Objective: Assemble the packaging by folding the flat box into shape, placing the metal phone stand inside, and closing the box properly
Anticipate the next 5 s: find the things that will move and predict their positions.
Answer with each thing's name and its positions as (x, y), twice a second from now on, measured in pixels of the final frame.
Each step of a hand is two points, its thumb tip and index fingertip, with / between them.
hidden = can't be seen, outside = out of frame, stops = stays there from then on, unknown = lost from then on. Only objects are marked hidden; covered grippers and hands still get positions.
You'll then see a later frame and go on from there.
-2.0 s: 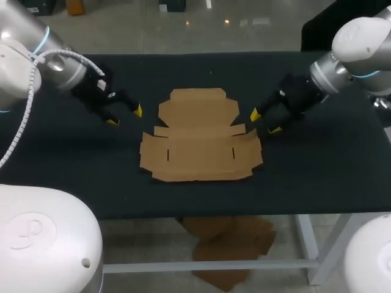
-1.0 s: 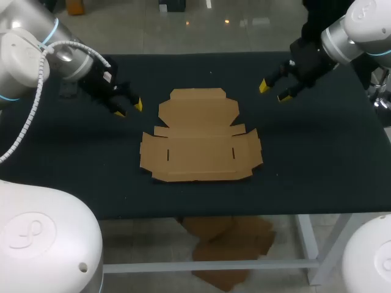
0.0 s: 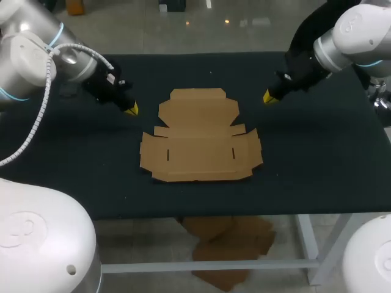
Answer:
robot's left gripper: (133, 110) (133, 109) (133, 109) (133, 109) (134, 110) (138, 115) (138, 119) (137, 119) (141, 123) (143, 125) (145, 127)
robot's right gripper: (269, 100) (269, 100) (269, 100) (269, 100) (269, 99) (265, 112) (258, 115) (254, 118) (252, 122) (250, 125) (246, 126)

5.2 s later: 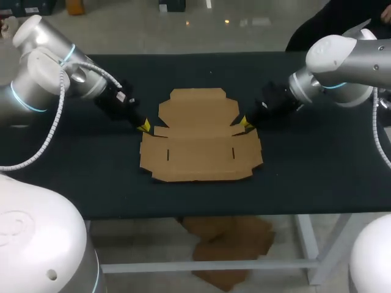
hand on the right: (385, 12)/(382, 19) outside outside outside outside outside outside outside outside (377, 3)/(368, 9) (378, 4)/(368, 12)
robot's left gripper: (145, 127) (146, 128) (148, 130) (151, 131) (155, 130) (157, 129) (160, 127) (163, 127) (167, 126) (169, 126) (171, 126)
robot's right gripper: (245, 126) (244, 126) (244, 127) (244, 127) (241, 126) (239, 127) (237, 127) (237, 128) (235, 128) (233, 128) (231, 128)

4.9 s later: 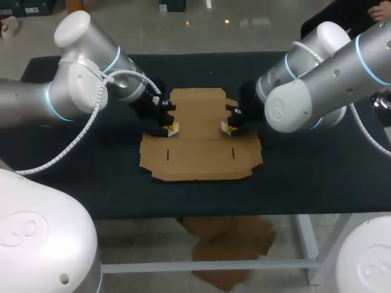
blue and white hockey stick: hidden hidden hidden hidden hidden hidden hidden (246, 4) (260, 13) (271, 21) (274, 25)
robot's left gripper: (171, 126) (172, 128) (172, 130) (165, 119) (155, 111) (149, 115) (148, 121) (141, 132) (136, 144) (133, 161) (133, 168)
robot's right gripper: (231, 128) (227, 128) (226, 130) (240, 122) (259, 117) (267, 119) (268, 124) (271, 133) (276, 148) (278, 162) (276, 170)

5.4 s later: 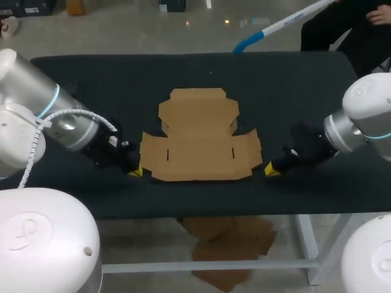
blue and white hockey stick: (276, 27) (278, 28) (276, 25) (265, 16) (271, 25) (282, 39) (262, 15) (258, 47) (266, 72) (270, 87) (251, 86)
hand on the left: (335, 1)/(338, 2) (340, 7)/(343, 10) (340, 8)/(343, 13) (334, 3)/(337, 8) (336, 8)/(339, 13) (339, 16)/(343, 21) (327, 5)/(333, 9) outside outside (304, 8)/(317, 8) (293, 5)/(305, 7)
robot's left gripper: (137, 171) (140, 174) (144, 175) (146, 176) (148, 176) (150, 175) (154, 172) (158, 169) (163, 168) (166, 167) (167, 168)
robot's right gripper: (271, 172) (265, 173) (260, 174) (258, 175) (255, 174) (252, 171) (249, 168) (247, 166) (244, 164) stops

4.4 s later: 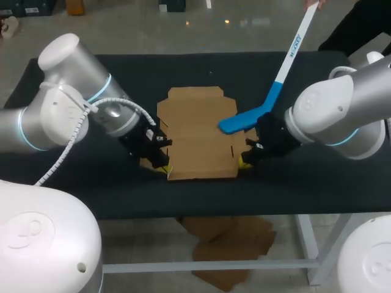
blue and white hockey stick: (274, 87) (255, 87) (236, 86) (226, 88) hidden hidden hidden (305, 43) (302, 33) (319, 20) (380, 5)
hand on the left: (306, 9)/(319, 9) (295, 6)/(307, 7) (285, 3)/(296, 6) (277, 7)/(289, 9) (290, 7)/(301, 12) (307, 10)/(317, 16) (320, 18)/(328, 22) (333, 19)/(339, 23) (344, 10)/(348, 14) (353, 3)/(355, 7) (369, 1)/(374, 2)
robot's left gripper: (166, 167) (166, 168) (170, 169) (174, 172) (174, 173) (176, 176) (178, 173) (163, 149) (151, 132) (140, 126) (137, 126)
robot's right gripper: (244, 164) (244, 164) (239, 163) (235, 166) (233, 172) (231, 174) (230, 168) (242, 152) (256, 137) (262, 131) (263, 131)

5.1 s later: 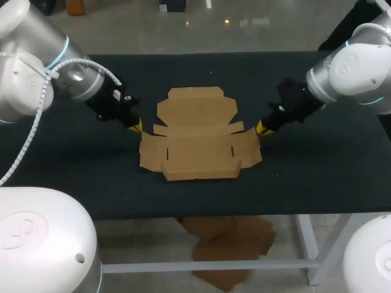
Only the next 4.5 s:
blue and white hockey stick: (382, 5) (385, 8) (377, 53) (362, 127) (319, 139) (299, 138) (302, 139) (315, 143) (340, 145) hidden
hand on the left: (369, 1)/(374, 2) (372, 3)/(378, 5) (375, 5)/(383, 8) (379, 7)/(387, 9) (378, 6)/(387, 9) outside outside outside outside outside
robot's left gripper: (137, 126) (134, 122) (128, 117) (128, 111) (129, 111) (132, 112) (133, 117) (139, 121) (143, 123) (145, 124)
robot's right gripper: (263, 131) (271, 123) (275, 116) (268, 109) (268, 109) (262, 108) (258, 112) (258, 114) (257, 116) (256, 117)

